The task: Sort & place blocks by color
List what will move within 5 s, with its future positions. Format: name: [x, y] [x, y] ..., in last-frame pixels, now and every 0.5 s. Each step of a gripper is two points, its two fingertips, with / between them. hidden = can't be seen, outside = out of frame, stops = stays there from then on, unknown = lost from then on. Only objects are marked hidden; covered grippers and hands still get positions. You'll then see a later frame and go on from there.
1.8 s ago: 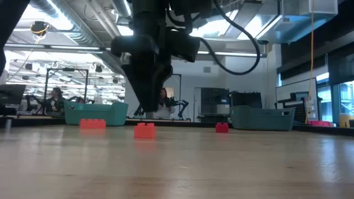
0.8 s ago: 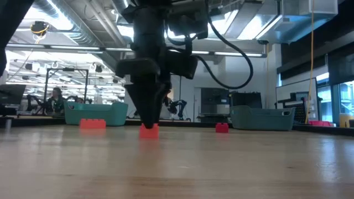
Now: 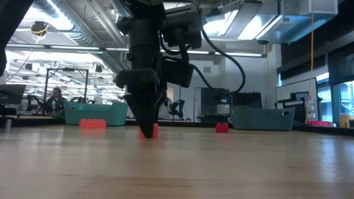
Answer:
small orange-red block: [148, 131] [148, 131] [156, 125] [196, 83] [226, 23] hidden hidden hidden hidden hidden hidden
robot's left gripper: [149, 139]/[144, 142] [152, 140]/[149, 143] [151, 141]/[150, 142] [202, 90]/[204, 88] [235, 14]/[236, 4] outside outside outside outside outside outside

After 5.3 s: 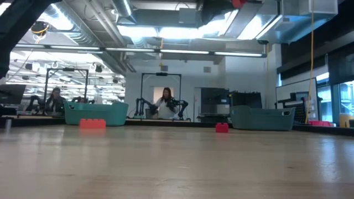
small orange-red block: [238, 2] [252, 25] [259, 59] [265, 93] hidden hidden hidden hidden hidden hidden hidden
robot's left gripper: [238, 3]/outside [230, 13]/outside [215, 39]/[221, 33] [218, 36]/[224, 29] [221, 34]/[227, 26] [214, 40]/[220, 33] [157, 60]/[163, 57] [127, 78]/[133, 80] [94, 90]/[99, 93] [95, 109]/[100, 112] [90, 122]/[94, 126]
robot's right gripper: outside [253, 27]/[249, 27] [260, 56]/[261, 56] [262, 97]/[264, 96] [268, 117]/[272, 116] [263, 112]/[268, 111] [256, 56]/[259, 60] [262, 9]/[259, 18] outside outside outside

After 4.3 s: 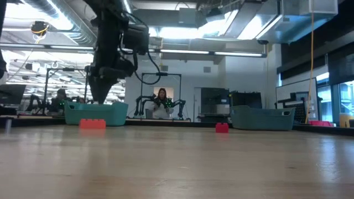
long orange-red block: [92, 124] [92, 124] [92, 124] [93, 124] [104, 121] [140, 78] [188, 11] [192, 2] [199, 1] stops
robot's left gripper: [97, 101]/[101, 104] [93, 118]/[97, 121] [85, 127]/[90, 130] [87, 127]/[91, 130] [90, 128]/[92, 130] [136, 101]/[139, 99] [186, 21]/[188, 12] [193, 4]/outside [198, 6]/outside [199, 4]/outside [199, 1]/outside

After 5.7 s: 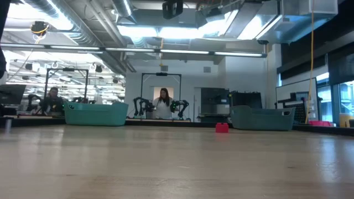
long orange-red block: hidden hidden hidden hidden [226, 24] [243, 56] [261, 88] [267, 109] [265, 116] [263, 118] hidden
robot's left gripper: outside outside [201, 3]/outside [199, 14]/outside [197, 23]/[199, 9] [197, 25]/[199, 12] [197, 24]/[199, 11] [197, 24]/[199, 12] [197, 24]/[199, 12] [197, 24]/[199, 12] [195, 26]/[197, 14]
robot's right gripper: outside outside outside outside [228, 22]/[226, 22] [256, 60]/[258, 59] [264, 92]/[267, 91] [264, 108]/[267, 106] [262, 119]/[265, 116] [259, 114]/[264, 111] [255, 84]/[261, 82]

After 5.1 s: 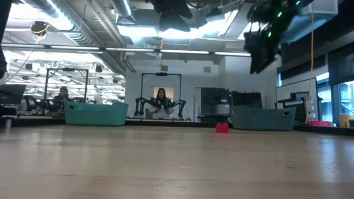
small crimson block: [222, 128] [222, 128] [222, 128] [222, 128] [222, 128] [223, 128] [226, 118] [227, 95] [228, 63] [232, 10] [236, 3]
robot's left gripper: [191, 29]/[193, 17] [195, 39]/[195, 30] [220, 78]/[220, 79] [229, 109]/[229, 113] [224, 117]/[225, 122] [224, 127]/[224, 132] [223, 132]/[224, 136] [223, 131]/[226, 131] [231, 63]/[232, 56] [236, 11]/outside [240, 3]/outside
robot's right gripper: [253, 75]/[259, 75] [246, 30]/[246, 36] [253, 5]/[249, 14] outside outside outside outside outside outside outside outside

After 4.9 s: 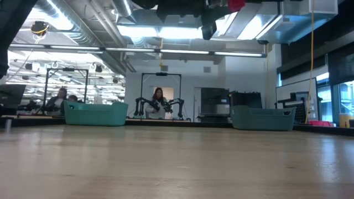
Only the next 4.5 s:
robot's left gripper: [240, 3]/outside [241, 3]/outside outside outside outside [236, 8]/outside [230, 16]/[228, 0] [231, 16]/[229, 1] [229, 5]/outside [226, 26]/[220, 14]
robot's right gripper: outside outside [240, 1]/outside outside outside outside outside outside outside outside

